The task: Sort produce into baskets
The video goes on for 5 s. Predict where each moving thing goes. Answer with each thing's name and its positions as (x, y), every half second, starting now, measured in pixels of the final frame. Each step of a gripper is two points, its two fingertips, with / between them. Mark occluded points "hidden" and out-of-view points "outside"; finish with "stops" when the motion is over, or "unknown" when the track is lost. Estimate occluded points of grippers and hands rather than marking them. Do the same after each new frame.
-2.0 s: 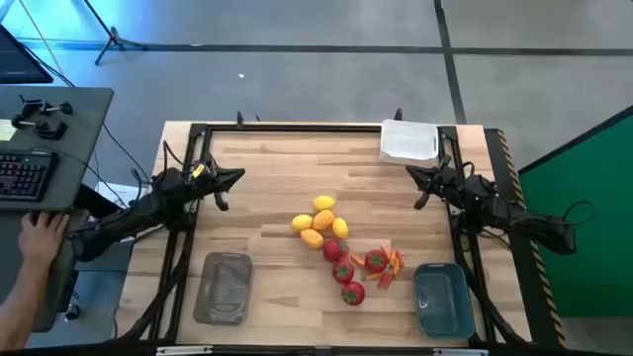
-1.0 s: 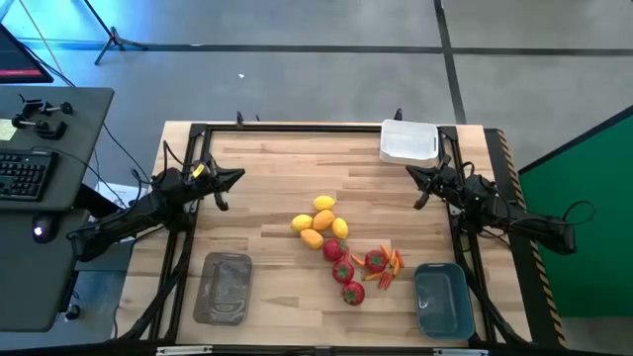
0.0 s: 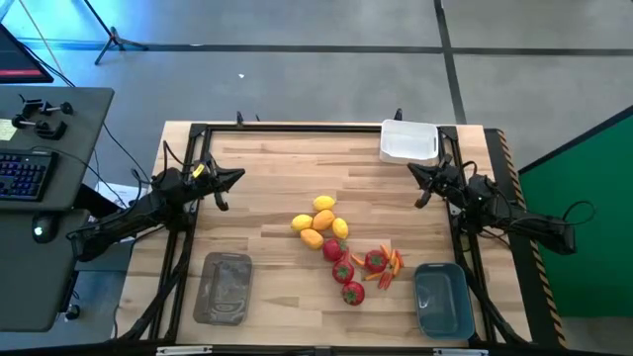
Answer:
yellow lemon: (340, 228) (340, 228) (340, 228) (340, 228) (340, 228) (340, 228) (340, 229) (340, 229) (345, 233) (369, 249) (394, 265)
robot's right gripper: (408, 163)/(408, 163) (409, 162)/(409, 162) (409, 165)/(409, 164) (386, 181)/(387, 174) (349, 203)/(358, 197) (337, 226)/(351, 218) (330, 230)/(347, 219) (332, 226)/(348, 216) (331, 230)/(345, 222) (345, 232)/(353, 226) (382, 254)/(392, 248)

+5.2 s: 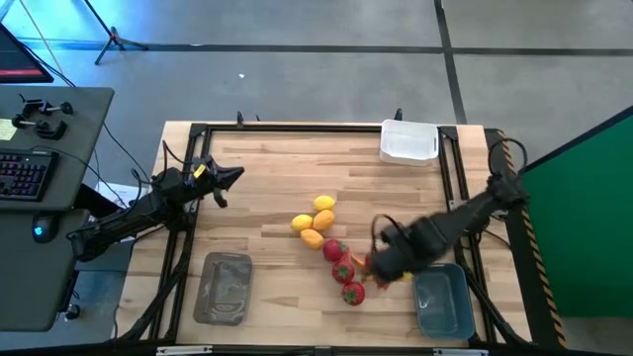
yellow lemon: (404, 272) hidden hidden hidden hidden (435, 288) stops
robot's left gripper: (244, 169)/(244, 169) (242, 166)/(242, 166) (243, 166)/(243, 166) (249, 176)/(249, 176) (250, 183)/(250, 183) (251, 185)/(251, 185) (252, 186)/(252, 186) (252, 189)/(252, 189) (255, 197)/(255, 197) stops
robot's right gripper: (399, 273)/(410, 267) (437, 286)/(445, 278) (436, 285)/(442, 275) (441, 300)/(449, 283) (417, 307)/(426, 290) (340, 266)/(352, 253) (308, 238)/(319, 225) (317, 239)/(328, 224) (316, 236)/(325, 226) (306, 243)/(318, 229) (306, 248)/(316, 236)

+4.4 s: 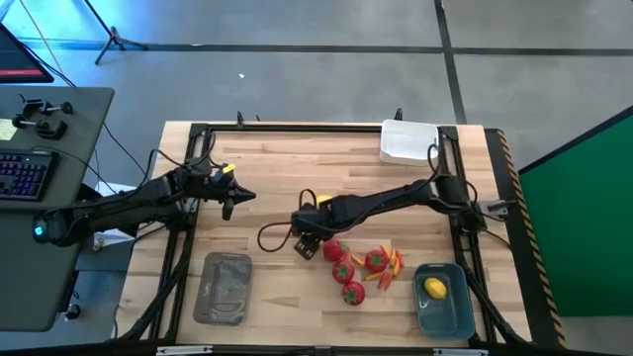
robot's left gripper: (255, 196)/(255, 196) (255, 196)/(255, 196) (255, 196)/(255, 196) (256, 195)/(256, 195) (257, 194)/(257, 194) (266, 192)/(266, 192) (288, 198)/(288, 198) (319, 221)/(319, 224) (335, 236)/(329, 252) (339, 243)/(327, 257) (342, 243)/(330, 255)
robot's right gripper: (307, 242)/(317, 231) (307, 248)/(318, 234) (300, 250)/(307, 241) (360, 285)/(371, 276) (427, 318)/(439, 310) (433, 311)/(444, 302) (433, 313)/(443, 299) (440, 309)/(446, 291) (446, 302)/(450, 283) (455, 306)/(458, 287) (456, 307)/(459, 287)

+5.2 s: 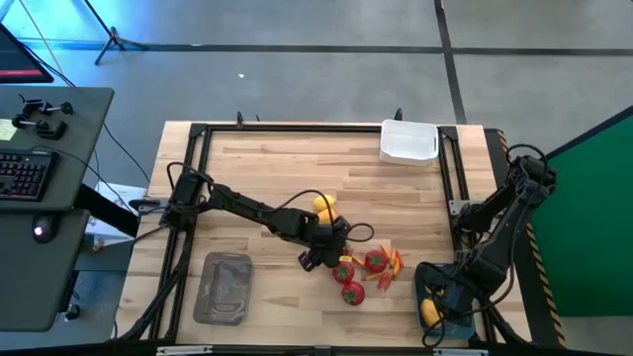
red tomato: (338, 250) (338, 250) (338, 250) hidden hidden hidden (339, 238) (335, 238) (344, 224) (360, 191) (362, 168)
robot's left gripper: (343, 243)/(331, 256) (342, 243)/(332, 253) (342, 241)/(331, 252) (342, 235)/(331, 248) (343, 235)/(333, 248) (341, 235)/(331, 249) (337, 234)/(330, 244) (336, 228)/(331, 239) (341, 219)/(339, 225) (357, 185)/(354, 185) (361, 166)/(358, 165)
robot's right gripper: (456, 307)/(459, 287) (456, 307)/(459, 287) (458, 309)/(460, 289) (458, 313)/(460, 293) (454, 315)/(457, 295) (450, 315)/(453, 296) (448, 317)/(451, 298) (405, 279)/(409, 260) (373, 243)/(381, 223) (358, 198)/(370, 177) (354, 176)/(366, 152)

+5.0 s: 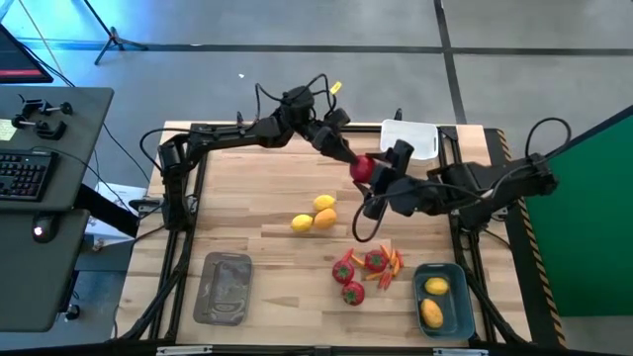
red tomato: (362, 168) (363, 163) (376, 146) (390, 128) (398, 133) (399, 141) (399, 146) hidden hidden (399, 148) (399, 148)
robot's left gripper: (361, 166)/(358, 165) (363, 161)/(359, 160) (357, 108)/(353, 115) (349, 81)/(349, 89) (347, 90)/(350, 99) (337, 106)/(341, 116) (329, 130)/(333, 139) (301, 142)/(303, 152) (286, 151)/(288, 162) stops
robot's right gripper: (354, 176)/(366, 152) (355, 166)/(364, 149) (363, 135)/(378, 125) (379, 123)/(390, 115) (392, 133)/(404, 128) (391, 137)/(404, 135) (389, 139)/(407, 138) (378, 153)/(394, 147) (369, 234)/(379, 223) (370, 272)/(380, 257) (369, 268)/(377, 245)

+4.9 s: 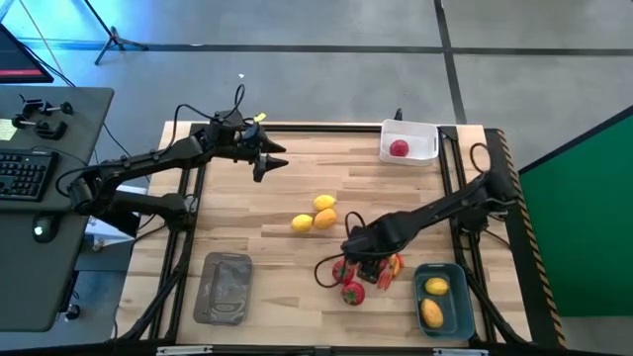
red tomato: (375, 261) (375, 261) (375, 261) (360, 224) hidden (413, 130) (397, 129) (393, 131) (391, 135) (391, 135) hidden
robot's left gripper: (286, 152)/(288, 163) (285, 153)/(288, 164) (285, 153)/(288, 164) (286, 151)/(288, 162) (284, 144)/(288, 155) (281, 140)/(287, 150) (280, 138)/(286, 148) (280, 138)/(286, 148) (280, 138)/(286, 148) (279, 140)/(285, 150) (281, 146)/(286, 157)
robot's right gripper: (369, 267)/(378, 245) (370, 271)/(376, 249) (374, 271)/(379, 254) (364, 213)/(374, 201) (399, 142)/(413, 136) (404, 134)/(419, 132) (389, 134)/(403, 133) (386, 132)/(404, 132) (385, 131)/(403, 130) (378, 118)/(379, 118) (367, 163)/(367, 162)

